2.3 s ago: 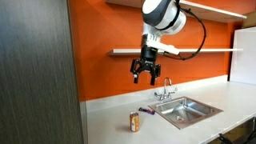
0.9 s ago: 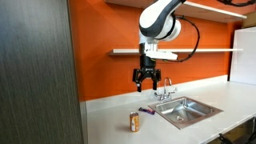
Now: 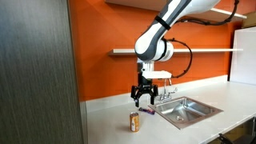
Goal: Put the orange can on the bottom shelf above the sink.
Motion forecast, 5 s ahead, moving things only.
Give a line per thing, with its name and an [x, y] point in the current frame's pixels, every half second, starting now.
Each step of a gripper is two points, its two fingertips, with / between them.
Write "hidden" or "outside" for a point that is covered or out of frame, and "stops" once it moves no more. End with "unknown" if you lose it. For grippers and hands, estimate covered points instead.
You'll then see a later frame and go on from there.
gripper: [151, 104]/[138, 106] [150, 111]/[137, 114] [149, 117]/[137, 122] [149, 125]/[136, 130] [145, 126]/[133, 130] [143, 121]/[131, 125] [141, 119]/[130, 122] [141, 117]/[129, 121] [140, 117]/[129, 120] stops

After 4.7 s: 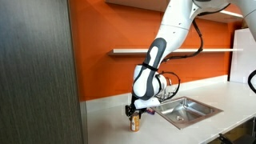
orange can: [135, 122] [134, 118] [137, 110] [139, 100] [142, 88] [146, 77] [147, 65] [147, 55] [147, 45] [145, 40] [143, 38]
gripper: [138, 118]/[131, 120] [138, 114]/[130, 116] [141, 106]/[132, 107] [144, 97]/[135, 97] [147, 85]/[137, 85] [151, 74]/[141, 72] [153, 63]/[143, 61] [153, 52]/[143, 51] [153, 42]/[143, 41] [150, 35]/[141, 33] [148, 31]/[139, 29]

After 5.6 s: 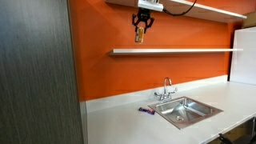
orange can: [140, 35] [138, 37] [136, 39] [136, 40] [136, 40] [135, 42] stops
gripper: [144, 33]/[136, 32] [143, 35]/[136, 34] [140, 37]/[133, 37] [140, 38]/[133, 37] [140, 38]/[133, 38] [139, 40]/[132, 40] [139, 40]/[132, 40] [140, 41]/[132, 40] [142, 42]/[131, 41] [141, 41]/[131, 40] [142, 40]/[131, 39]

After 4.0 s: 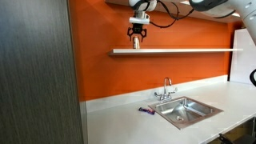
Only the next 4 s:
gripper: [142, 42]/[131, 41] [141, 41]/[131, 40] [142, 40]/[131, 39] [143, 39]/[132, 38] [145, 40]/[133, 39] [149, 43]/[136, 42] [156, 50]/[143, 49] [164, 60]/[151, 60] [170, 71]/[156, 71]

